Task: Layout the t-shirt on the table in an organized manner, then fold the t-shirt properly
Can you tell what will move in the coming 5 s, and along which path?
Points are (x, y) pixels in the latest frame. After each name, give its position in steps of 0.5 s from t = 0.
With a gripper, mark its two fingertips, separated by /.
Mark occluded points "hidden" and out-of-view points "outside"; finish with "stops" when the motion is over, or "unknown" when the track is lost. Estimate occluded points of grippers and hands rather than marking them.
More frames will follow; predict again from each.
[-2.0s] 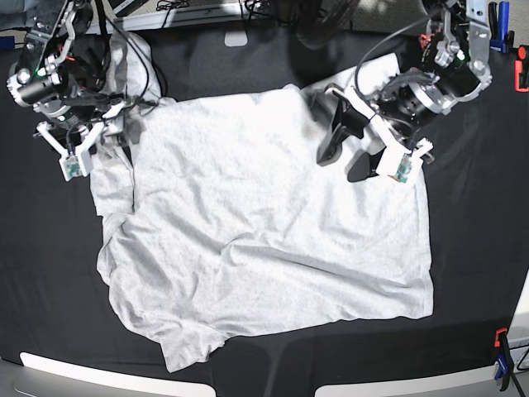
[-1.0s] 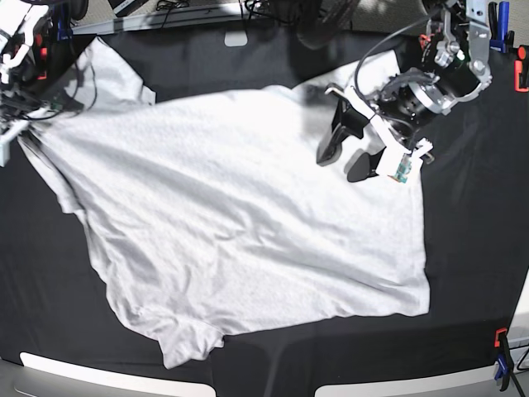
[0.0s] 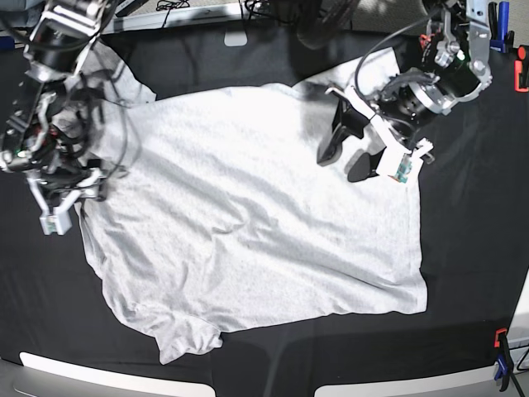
robot's left gripper: (352, 178)/(327, 164) (350, 167)/(325, 152) (376, 82)/(358, 60) (387, 77)/(369, 56) (393, 73)/(376, 55) (388, 68)/(387, 66) (387, 75)/(386, 75) (386, 76)/(385, 75) (386, 76)/(385, 75) (393, 71)/(392, 71) (405, 86)/(404, 86)
robot's right gripper: (104, 199)/(84, 201) (16, 180)/outside (11, 182)/outside (36, 195)/(14, 205) (78, 171)/(59, 186) (102, 86)/(83, 108) (115, 31)/(99, 54) (127, 40)/(108, 59) (97, 49)/(82, 64) (87, 48)/(87, 49) (87, 40)/(87, 41)

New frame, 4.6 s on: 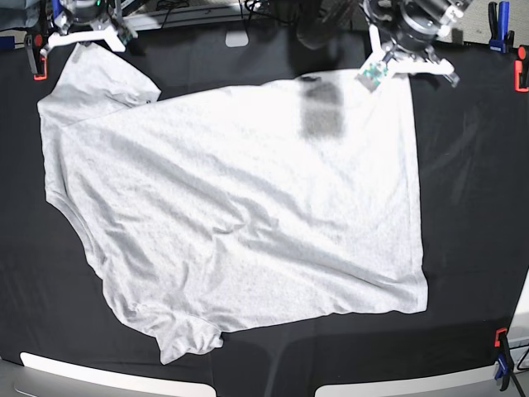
light grey t-shirt: (236, 199) (237, 190) (237, 181) (239, 177) (242, 173) (245, 181) (248, 199) (250, 217) (253, 224) (255, 228) (255, 228)
robot's left gripper: (393, 75)/(392, 75) (407, 81)/(406, 81) (428, 60)/(428, 59) (434, 44)/(434, 44) (446, 44)/(445, 44) (429, 78)/(428, 77) (427, 128)/(426, 128) (435, 150)/(435, 149) (444, 167)/(444, 167) (437, 185)/(437, 185) (438, 180)/(437, 180)
robot's right gripper: (88, 43)/(87, 44) (86, 35)/(85, 35) (79, 3)/(78, 4) (77, 22)/(76, 23) (96, 6)/(95, 6) (74, 66)/(74, 67) (79, 154)/(78, 155) (92, 214)/(91, 215) (89, 252)/(88, 252) (116, 264)/(115, 264) (133, 277)/(113, 282)

